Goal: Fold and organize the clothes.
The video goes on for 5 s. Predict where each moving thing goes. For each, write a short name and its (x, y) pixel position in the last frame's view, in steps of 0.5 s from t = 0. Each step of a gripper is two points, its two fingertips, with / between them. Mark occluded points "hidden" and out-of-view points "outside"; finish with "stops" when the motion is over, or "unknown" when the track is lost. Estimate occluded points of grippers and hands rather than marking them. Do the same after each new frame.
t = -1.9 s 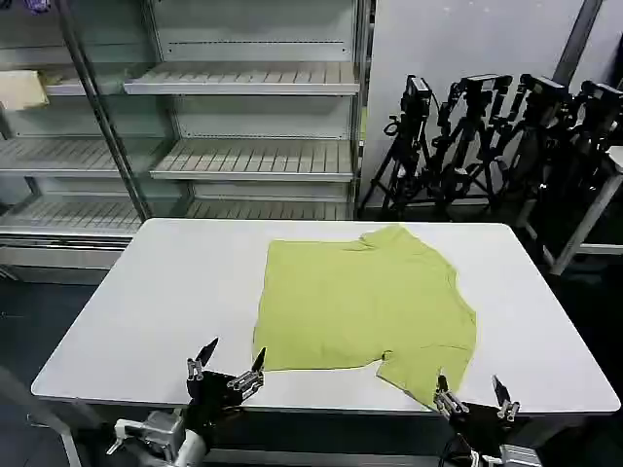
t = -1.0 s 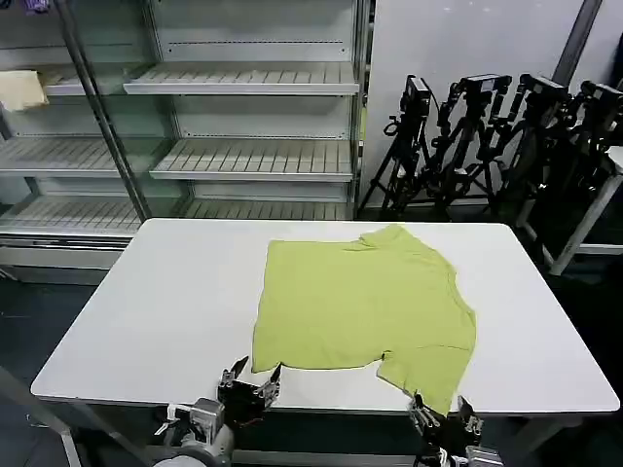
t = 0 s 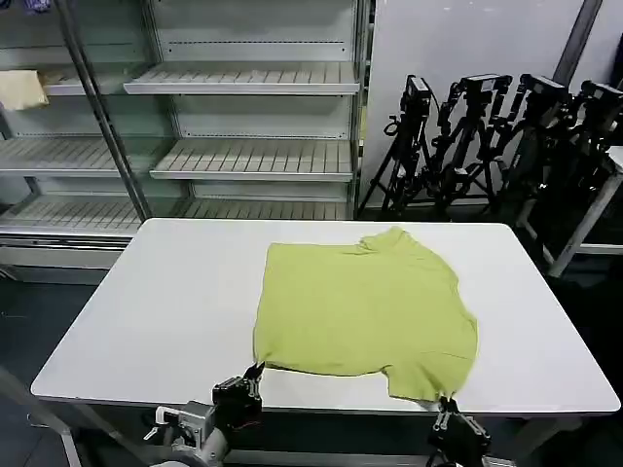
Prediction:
lime green T-shirt: (370, 314) (368, 308) (365, 300) (364, 298) (364, 296) (363, 296) (363, 296) (363, 299) (363, 301) (362, 308) (356, 328)
robot's left gripper: (260, 363)/(260, 363) (252, 345)/(253, 345) (261, 330)/(262, 330) (268, 316)/(269, 317) (267, 305)/(270, 307) (252, 298)/(285, 309) (249, 311)/(281, 322) (270, 326)/(271, 326) (270, 331)/(271, 332) (263, 338)/(264, 339) (239, 362)/(275, 374)
robot's right gripper: (449, 372)/(449, 372) (465, 336)/(465, 336) (453, 303)/(453, 303) (443, 278)/(443, 278) (432, 281)/(435, 281) (417, 287)/(452, 283) (445, 306)/(482, 306) (460, 327)/(460, 327) (458, 332)/(458, 332) (464, 342)/(464, 342) (445, 361)/(486, 361)

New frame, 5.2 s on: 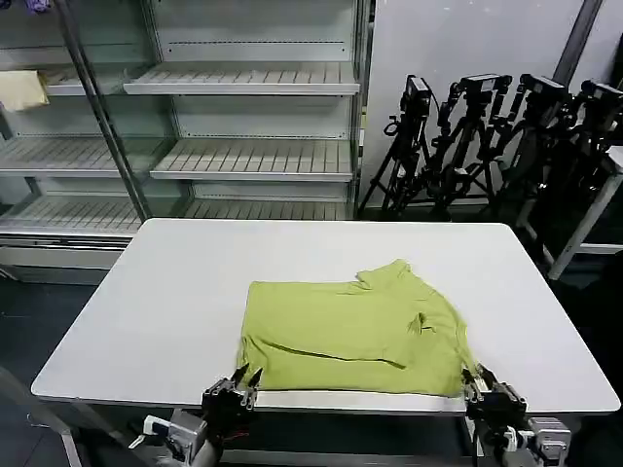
lime green T-shirt: (354, 337) (354, 337) (354, 337) (353, 337) (350, 337) (345, 333) (342, 331) (340, 331) (340, 339) (341, 347) (341, 348)
robot's left gripper: (235, 363)/(272, 376) (224, 336)/(261, 346) (233, 292)/(266, 298) (241, 274)/(272, 279) (259, 282)/(260, 282) (257, 287)/(258, 287) (259, 286)/(260, 286) (254, 279)/(255, 279) (251, 293)/(252, 293) (238, 318)/(270, 328) (233, 314)/(267, 322)
robot's right gripper: (453, 352)/(496, 352) (446, 302)/(485, 302) (413, 265)/(446, 266) (392, 253)/(421, 256) (397, 261)/(397, 261) (393, 263)/(393, 263) (389, 250)/(389, 250) (398, 246)/(398, 246) (412, 273)/(412, 273) (400, 309)/(433, 308) (409, 314)/(444, 313)

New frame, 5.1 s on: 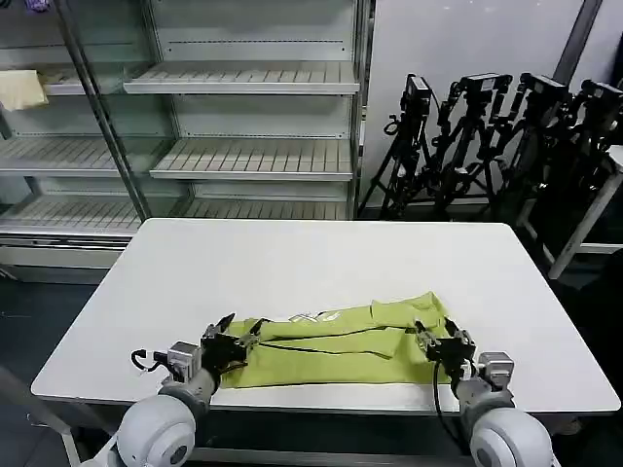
lime green T-shirt: (341, 348) (340, 348) (340, 348) (340, 347) (301, 343) (270, 334) (295, 334) (306, 336) stops
robot's left gripper: (229, 315)/(263, 322) (242, 334)/(244, 334) (246, 342)/(247, 342) (238, 335)/(240, 335) (196, 321)/(197, 320) (172, 289)/(173, 288) (256, 291)/(257, 290) (304, 309)/(326, 294) (317, 308)/(340, 294) (264, 306)/(290, 293) (244, 323)/(271, 312)
robot's right gripper: (412, 315)/(448, 314) (425, 324)/(463, 324) (430, 327)/(470, 328) (437, 325)/(477, 328) (441, 322)/(480, 325) (440, 326)/(480, 330) (442, 329)/(481, 333) (437, 329)/(476, 332) (432, 329)/(470, 332) (423, 327)/(461, 329) (426, 329)/(465, 331)

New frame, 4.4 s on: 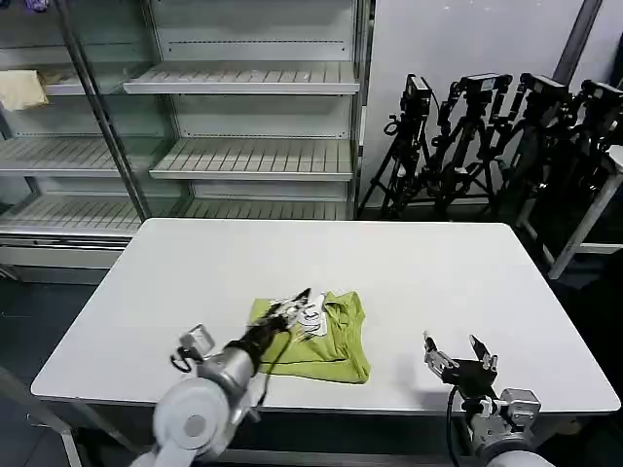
lime green T-shirt: (309, 338) (309, 338) (310, 338) (312, 337) (314, 336) (321, 337) (326, 337) (307, 333) (261, 320) (142, 286) (192, 312)
robot's left gripper: (281, 303)/(306, 290) (242, 321)/(269, 310) (259, 327)/(283, 314) (260, 321)/(281, 306) (258, 313)/(280, 301) (290, 310)/(292, 309) (293, 309)/(294, 309) (292, 302)/(293, 302) (235, 292)/(235, 291) (140, 236)/(142, 236) (240, 293)/(242, 293)
robot's right gripper: (424, 327)/(462, 329) (425, 328)/(464, 330) (432, 330)/(472, 332) (440, 332)/(482, 334) (443, 331)/(485, 334) (446, 332)/(489, 336) (447, 331)/(490, 334) (451, 330)/(493, 333) (442, 325)/(483, 328) (426, 318)/(466, 321) (432, 321)/(473, 324)

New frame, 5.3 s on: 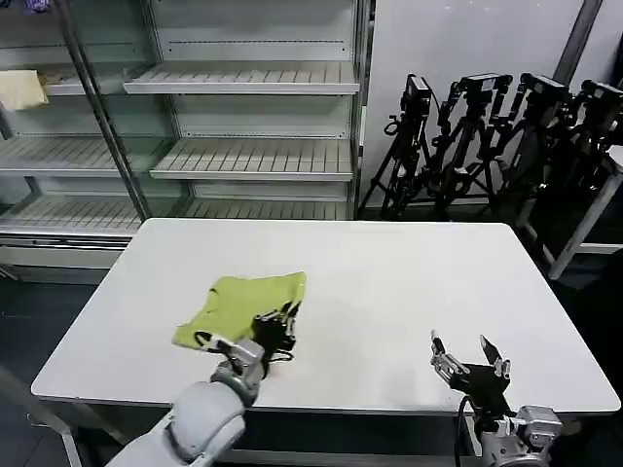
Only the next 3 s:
lime green T-shirt: (241, 312) (285, 306) (309, 306) stops
robot's left gripper: (294, 302)/(295, 303) (341, 295)/(342, 296) (358, 272)/(391, 285) (332, 257)/(367, 263) (235, 277)/(272, 281) (195, 300)/(236, 303) (179, 308)/(222, 310)
robot's right gripper: (433, 325)/(474, 329) (436, 327)/(477, 331) (439, 324)/(481, 328) (439, 312)/(482, 313) (436, 306)/(480, 306) stops

